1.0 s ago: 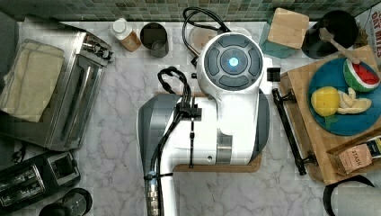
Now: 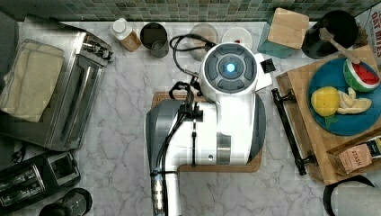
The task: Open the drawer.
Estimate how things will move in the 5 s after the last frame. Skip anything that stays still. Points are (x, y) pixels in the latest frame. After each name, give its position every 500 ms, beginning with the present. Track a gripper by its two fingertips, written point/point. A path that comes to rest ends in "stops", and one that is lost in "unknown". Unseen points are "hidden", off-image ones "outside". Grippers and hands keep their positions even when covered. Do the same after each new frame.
wooden drawer with black handle: (334, 119) (334, 119) (334, 119) (334, 119) (334, 119) (334, 119) (334, 119) (333, 119) (331, 120) (322, 123) (303, 129)
gripper: (236, 101)/(207, 88) (247, 103)/(215, 105) (280, 108)/(248, 111) (289, 115)/(259, 119) (292, 113)/(264, 121) (297, 122)/(272, 131) (300, 125)/(274, 132) (295, 119)/(270, 126) (290, 123)/(266, 131) (281, 128)/(259, 139) (259, 134)/(235, 140)

